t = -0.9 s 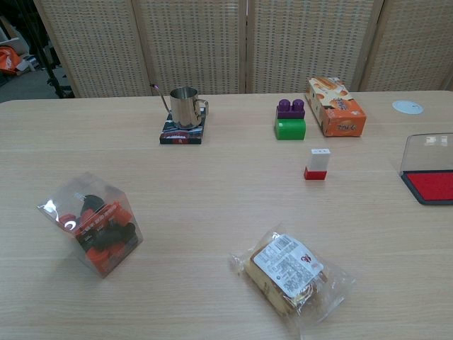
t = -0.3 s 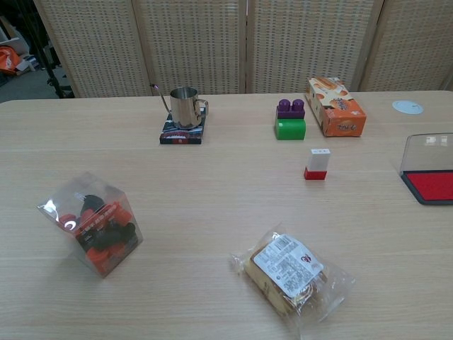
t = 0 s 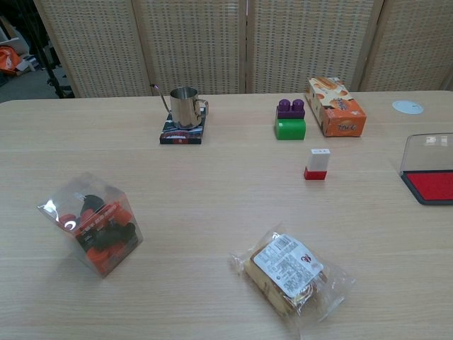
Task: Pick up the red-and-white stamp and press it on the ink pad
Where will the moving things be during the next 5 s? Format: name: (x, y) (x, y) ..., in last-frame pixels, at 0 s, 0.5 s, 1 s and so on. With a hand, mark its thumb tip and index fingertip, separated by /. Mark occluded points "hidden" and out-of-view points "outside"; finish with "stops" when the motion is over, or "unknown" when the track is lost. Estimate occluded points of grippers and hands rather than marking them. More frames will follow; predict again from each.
red-and-white stamp: (317, 164) (317, 164) (317, 164) (317, 164) (317, 164) (317, 164) (317, 165) (317, 165) (318, 153) (386, 135) (423, 155)
five-fingered robot hand: outside (435, 26)/(421, 0) (360, 114)/(344, 89) (317, 140)/(311, 129) (311, 150)/(307, 140) (311, 156)/(306, 145) (314, 158)/(311, 151) (314, 159)/(314, 154) (316, 145)/(314, 140) (385, 128)/(384, 121) (425, 148)/(423, 141)

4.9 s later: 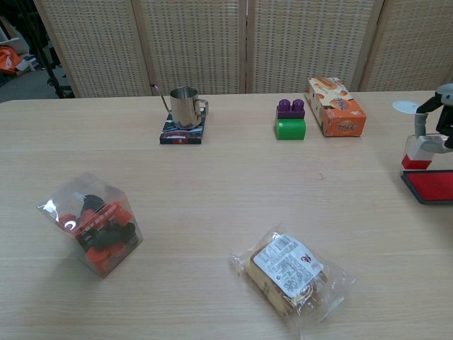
red-and-white stamp: (420, 152) (434, 165) (439, 171) (440, 174) (437, 169) (427, 155) (391, 174) (369, 185) (363, 189) stops
five-fingered robot hand: (422, 146)/(420, 139) (436, 158)/(434, 151) (442, 165)/(439, 158) (443, 171)/(440, 162) (441, 166)/(438, 157) (431, 153)/(427, 142) (393, 172)/(388, 163) (369, 185)/(366, 175) (363, 186)/(356, 177) (363, 183)/(348, 173) (369, 178)/(343, 154)

